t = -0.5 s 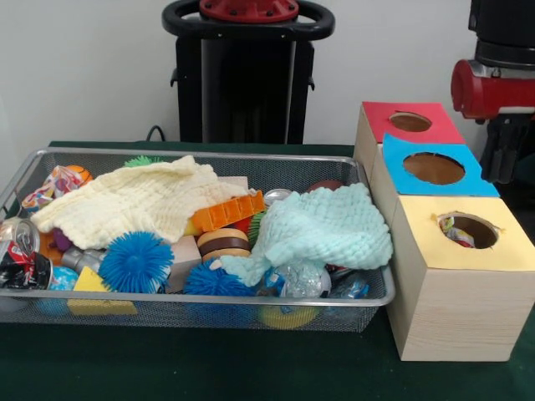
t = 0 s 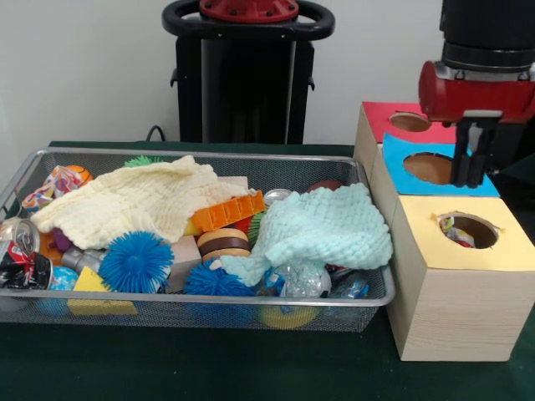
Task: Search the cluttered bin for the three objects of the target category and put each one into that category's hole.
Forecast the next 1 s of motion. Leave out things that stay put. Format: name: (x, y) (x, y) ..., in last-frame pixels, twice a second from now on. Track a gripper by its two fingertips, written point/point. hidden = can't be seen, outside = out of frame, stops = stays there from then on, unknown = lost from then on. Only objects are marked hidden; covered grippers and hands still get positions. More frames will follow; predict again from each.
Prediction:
gripper: (462, 184)/(462, 184) (402, 192)/(402, 192) (340, 193)/(340, 193)

